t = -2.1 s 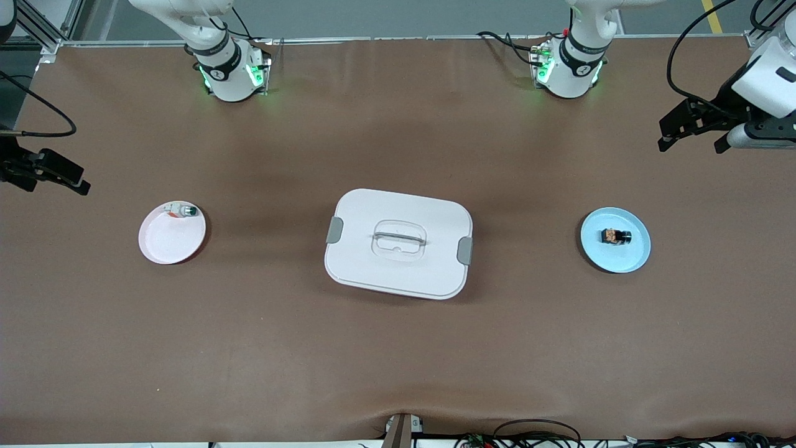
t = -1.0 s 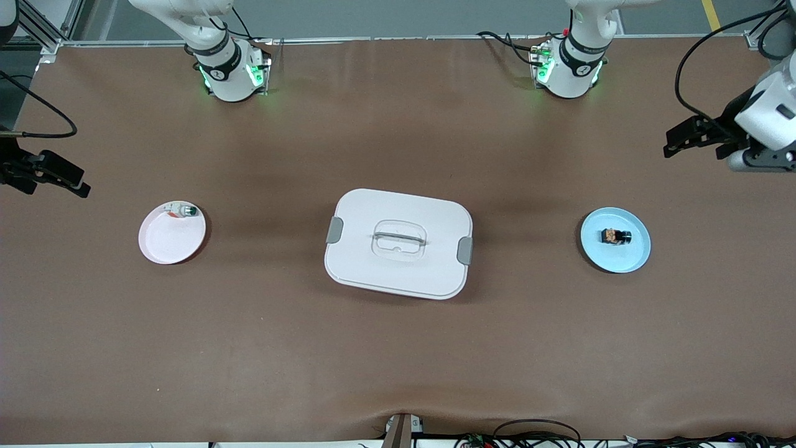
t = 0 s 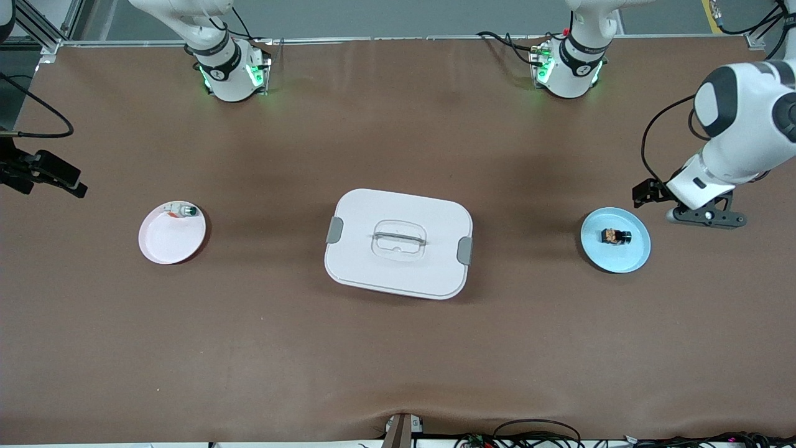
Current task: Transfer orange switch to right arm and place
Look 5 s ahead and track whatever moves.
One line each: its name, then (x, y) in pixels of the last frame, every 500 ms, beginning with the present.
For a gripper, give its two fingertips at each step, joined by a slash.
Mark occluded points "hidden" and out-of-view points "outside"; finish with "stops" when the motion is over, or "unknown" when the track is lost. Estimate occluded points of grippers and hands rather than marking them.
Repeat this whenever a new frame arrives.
orange and black switch: (616, 236) (616, 236) (616, 236) (616, 236) (616, 236) (616, 236) (616, 236) (622, 233) (633, 228) (642, 191) (616, 146)
robot's left gripper: (638, 205)/(678, 209) (623, 222)/(661, 227) (619, 227)/(654, 231) (611, 232)/(643, 234) (605, 234)/(638, 236) (601, 235)/(632, 237) (602, 236)/(629, 238) (605, 238)/(628, 240) (624, 229)/(650, 230) (630, 193)/(657, 193) (608, 147)/(635, 144)

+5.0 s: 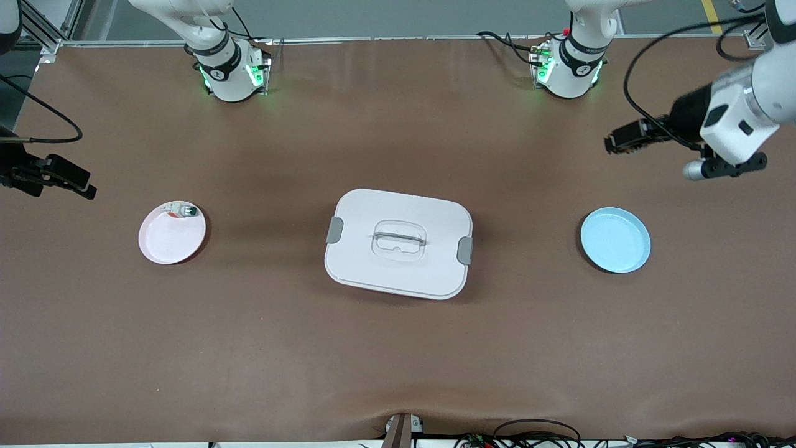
orange and black switch: (616, 144) (522, 130) (438, 127) (389, 139) (376, 153) (360, 157) stops
robot's left gripper: (606, 146)/(633, 143) (514, 126)/(534, 109) (421, 143)/(431, 116) (380, 157)/(387, 126) (375, 171)/(379, 140) (351, 174)/(357, 144) stops
robot's right gripper: (42, 192)/(92, 194) (44, 194)/(93, 197) (43, 194)/(92, 197) (76, 195)/(125, 193) (151, 185)/(194, 173) (237, 160)/(274, 136) (288, 151)/(326, 127) (321, 151)/(359, 133) (321, 162)/(359, 146) (323, 164)/(360, 150) (335, 167)/(373, 152)

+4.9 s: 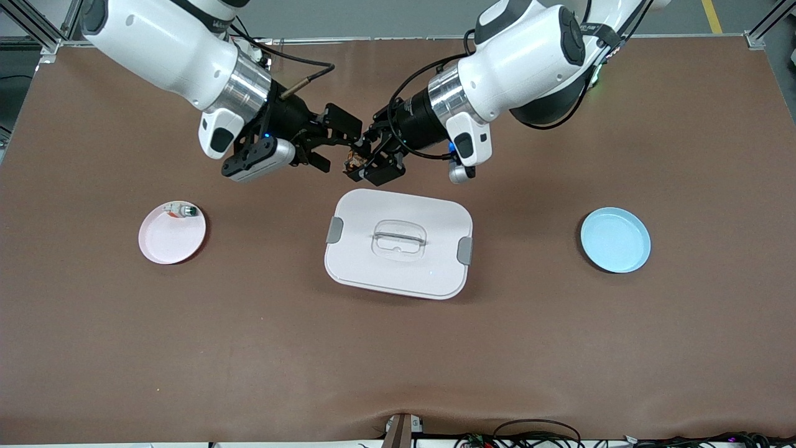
orange and black switch: (357, 157) (357, 157) (357, 157) (356, 157) (352, 160) (323, 187) (283, 209) (242, 225) (208, 230) (175, 235) (150, 237)
robot's left gripper: (351, 177)/(356, 146) (350, 176)/(355, 146) (350, 176)/(355, 145) (352, 179)/(358, 141) (361, 182)/(366, 142) (411, 196)/(413, 151) (439, 195)/(450, 159) (501, 202)/(516, 175) (547, 199)/(577, 186) (620, 189)/(659, 186) (663, 190)/(708, 186)
robot's right gripper: (331, 167)/(369, 152) (349, 166)/(371, 158) (356, 163)/(370, 158) (356, 163)/(370, 158) (353, 168)/(367, 162) (320, 188)/(334, 178) (280, 210)/(292, 198) (234, 230)/(243, 217) (192, 249)/(198, 235) (168, 245)/(172, 232) (140, 243)/(143, 230)

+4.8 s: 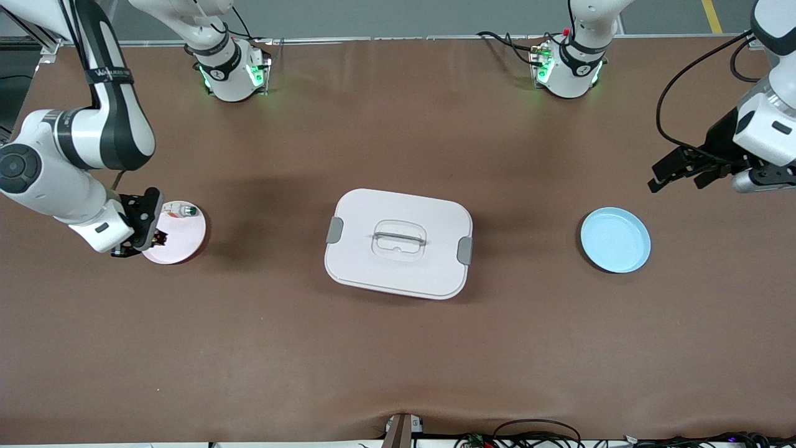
robot's left gripper: (652, 189)/(695, 185) (672, 195)/(717, 192) (667, 201)/(712, 199) (668, 197)/(716, 196) (672, 186)/(723, 185) (671, 177)/(722, 176) stops
robot's right gripper: (149, 245)/(152, 231) (137, 243)/(141, 231) (152, 238)/(155, 226) (153, 240)/(156, 229) (160, 243)/(163, 232) (162, 245)/(165, 234) (162, 247)/(166, 232) (156, 252)/(165, 223) (140, 254)/(150, 223) (116, 263)/(131, 230) (118, 262)/(145, 234)

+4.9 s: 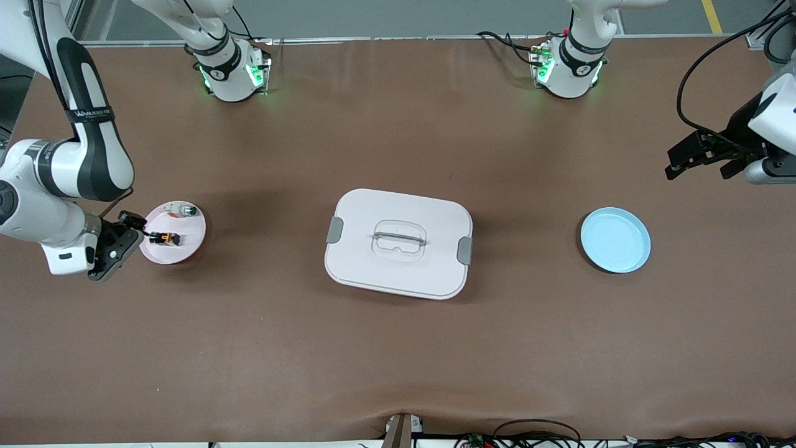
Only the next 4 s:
robot's right gripper: (117, 263)/(143, 234) (118, 254)/(152, 233) (133, 249)/(170, 234) (119, 228)/(160, 217) (97, 202)/(140, 195) (70, 177)/(116, 175) (46, 168)/(93, 169) (32, 165)/(82, 166) (20, 164)/(73, 164)

